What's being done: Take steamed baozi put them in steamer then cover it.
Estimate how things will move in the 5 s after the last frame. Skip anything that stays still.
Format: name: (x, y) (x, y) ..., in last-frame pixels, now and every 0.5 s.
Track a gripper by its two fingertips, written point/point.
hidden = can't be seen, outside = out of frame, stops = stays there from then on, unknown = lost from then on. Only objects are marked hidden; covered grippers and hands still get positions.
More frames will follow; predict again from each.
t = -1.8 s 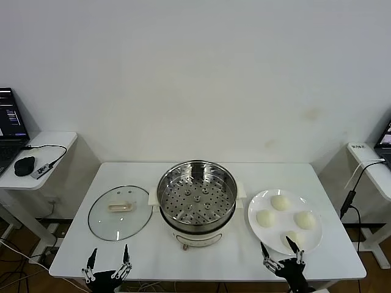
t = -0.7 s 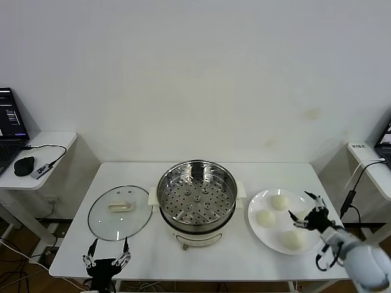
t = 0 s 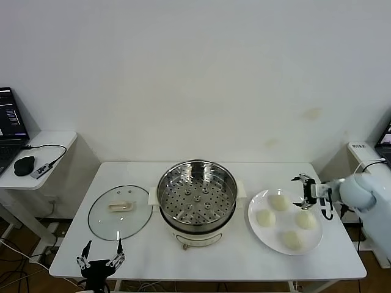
white baozi: (280, 203) (280, 203) (280, 203) (280, 202) (283, 199) (281, 178) (250, 160) (217, 163) (198, 174) (197, 177) (195, 179)
robot's left gripper: (92, 242)/(121, 240) (87, 240)/(116, 238) (84, 240)/(113, 238) (84, 240)/(113, 238) (84, 239)/(113, 237) (85, 235)/(114, 234) (83, 232)/(112, 230) (77, 231)/(107, 229) stops
robot's right gripper: (293, 183)/(295, 204) (289, 191)/(294, 211) (282, 194)/(287, 214) (282, 196)/(285, 213) (285, 195)/(288, 209) (282, 171)/(286, 186) (248, 146)/(252, 161) (209, 161)/(216, 173) (193, 174)/(202, 182) (193, 176)/(204, 182) (190, 170)/(209, 182)

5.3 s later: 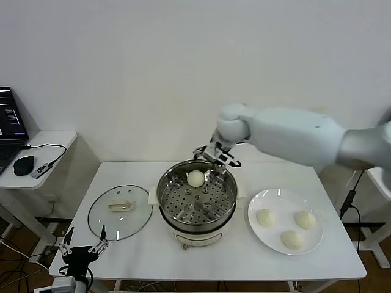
white baozi: (266, 218) (266, 218) (266, 218) (266, 218) (266, 216) (265, 214) (270, 199) (249, 176) (220, 174) (196, 184) (177, 193)
robot's left gripper: (74, 228)/(104, 226) (71, 226)/(102, 225) (70, 227)/(100, 225) (66, 229)/(96, 227) (66, 229)/(96, 227) (66, 230)/(97, 228) (67, 228)/(97, 226) (72, 224)/(102, 223) (67, 223)/(97, 220) stops
robot's right gripper: (201, 162)/(219, 178) (248, 167)/(260, 189) (271, 190)/(279, 212) (271, 204)/(278, 226) (265, 209)/(271, 229) (265, 210)/(269, 225) (273, 194)/(277, 209) (251, 162)/(255, 179) (203, 169)/(204, 186) (184, 184)/(184, 200) (180, 185)/(180, 205)

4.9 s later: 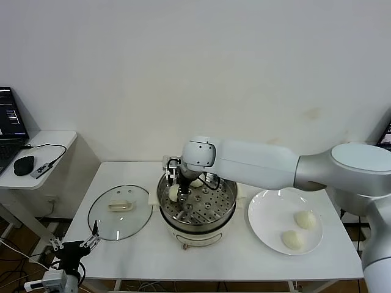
white baozi: (293, 240) (293, 240) (293, 240) (293, 240) (293, 240) (293, 240) (293, 239) (293, 233) (285, 203) (249, 178) (214, 184)
robot's left gripper: (66, 224)/(96, 221) (66, 223)/(96, 221) (70, 223)/(100, 221) (76, 226)/(105, 224) (78, 228)/(107, 227) (76, 229)/(105, 228) (76, 229)/(105, 228) (76, 228)/(105, 226) (78, 224)/(107, 224) (75, 222)/(104, 221) (70, 220)/(100, 219)
robot's right gripper: (180, 186)/(180, 203) (192, 176)/(195, 198) (237, 172)/(245, 195) (279, 196)/(288, 219) (292, 220)/(301, 243) (294, 228)/(302, 251) (295, 233)/(300, 251) (295, 230)/(300, 246) (289, 201)/(293, 217) (258, 164)/(263, 180) (212, 175)/(221, 191)

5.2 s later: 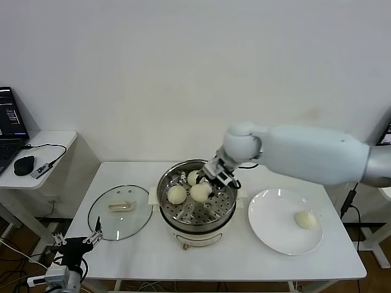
white baozi: (201, 192) (193, 203) (191, 211) stops
robot's right gripper: (200, 185)/(211, 198) (187, 197)/(201, 206) (185, 206)/(201, 213) (184, 205)/(206, 213) (196, 182)/(217, 195) (248, 171)/(261, 193) (292, 191)/(300, 214) (311, 205)/(316, 228) (312, 209)/(316, 231) (307, 211)/(310, 231) (308, 212)/(311, 228)

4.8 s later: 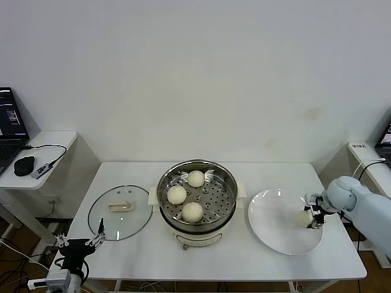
white baozi: (305, 219) (306, 206) (280, 172) (252, 179) (224, 187) (214, 191) stops
robot's left gripper: (72, 219)/(103, 219) (73, 218)/(103, 218) (78, 215)/(108, 215) (76, 216)/(106, 216) (71, 215)/(101, 214) (70, 216)/(101, 215) (70, 216)/(100, 215) (69, 214)/(100, 213) (68, 214)/(99, 211) (77, 216)/(107, 218) (88, 207)/(108, 220)
robot's right gripper: (307, 213)/(310, 229) (308, 203)/(311, 219) (287, 168)/(288, 186) (242, 162)/(244, 180) (219, 178)/(220, 195) (216, 186)/(218, 203) (217, 180)/(219, 202) (218, 169)/(217, 193) (224, 157)/(212, 179) (261, 166)/(239, 178) (310, 200)/(284, 203)

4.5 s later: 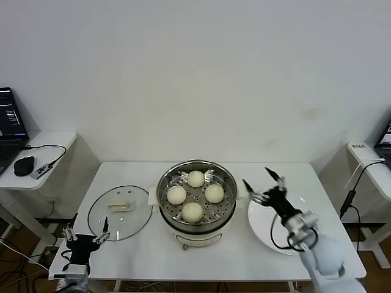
glass lid with cream handle: (120, 212) (120, 212) (120, 212) (120, 212) (120, 212) (120, 212) (113, 208) (104, 204) (96, 200) (123, 197) (158, 197)
robot's left gripper: (77, 216)/(107, 218) (88, 207)/(108, 220) (105, 199)/(115, 214) (114, 193)/(121, 208) (113, 185)/(118, 201) (113, 184)/(118, 199) (116, 190)/(118, 196) (115, 190)/(116, 191) (93, 180)/(94, 182) (108, 169)/(109, 171) (148, 172)/(149, 174)
robot's right gripper: (261, 166)/(239, 178) (310, 200)/(284, 203) (334, 223)/(305, 222) (341, 233)/(312, 231) (338, 236)/(310, 234) (334, 238)/(306, 236) (330, 239)/(302, 237) (329, 234)/(301, 233) (323, 230)/(295, 231) (320, 230)/(291, 231) (310, 230)/(282, 233)

